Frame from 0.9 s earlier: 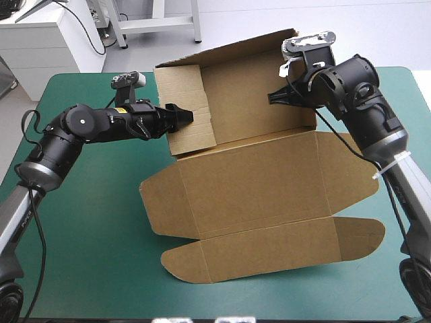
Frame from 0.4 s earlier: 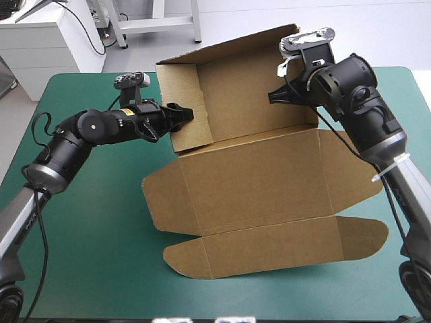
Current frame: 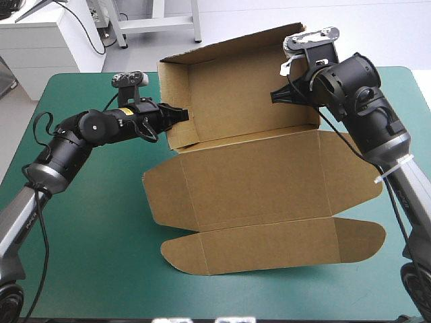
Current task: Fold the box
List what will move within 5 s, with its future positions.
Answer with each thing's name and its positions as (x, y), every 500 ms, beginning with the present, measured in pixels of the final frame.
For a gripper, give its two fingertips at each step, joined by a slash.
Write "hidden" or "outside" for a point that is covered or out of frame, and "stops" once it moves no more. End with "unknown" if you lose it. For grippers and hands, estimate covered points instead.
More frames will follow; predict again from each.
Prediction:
brown cardboard box: (257, 160) (236, 177) (229, 214) (232, 219) (234, 223) (237, 227) (237, 227) (237, 227) (237, 227) (237, 227) (250, 226)
left gripper: (170, 118)/(176, 117) (164, 127)/(170, 127) (166, 152)/(171, 152) (165, 157)/(177, 158) (165, 162)/(183, 164) (164, 165)/(187, 167) (157, 131)/(179, 131) (138, 153)/(155, 154) (114, 202)/(124, 205) (91, 249)/(96, 252) (92, 250)/(97, 254)
right gripper: (304, 100)/(310, 100) (287, 119)/(293, 119) (281, 152)/(287, 152) (280, 158)/(290, 157) (280, 164)/(293, 162) (279, 169)/(296, 166) (274, 142)/(307, 138) (273, 143)/(307, 138) (274, 156)/(303, 151) (277, 167)/(297, 164) (289, 161)/(294, 160)

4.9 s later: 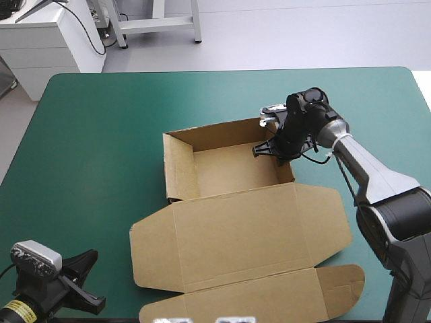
brown cardboard box: (242, 230) (307, 194) (365, 172) (390, 179) stops
left gripper: (92, 250)/(97, 254) (91, 250)/(96, 253) (90, 249)/(95, 252) (89, 248)/(94, 251) (89, 249)/(94, 253) (89, 253)/(94, 257) (88, 263)/(93, 266) (83, 264)/(88, 268) (81, 256)/(87, 260) (80, 253)/(86, 256) (80, 252)/(86, 256)
right gripper: (279, 165)/(284, 164) (362, 137)/(367, 137) (417, 118)/(422, 118) outside outside outside (360, 103)/(362, 96) (355, 205)/(360, 201) (364, 231)/(369, 228) (370, 238)/(376, 235) (370, 240)/(376, 237)

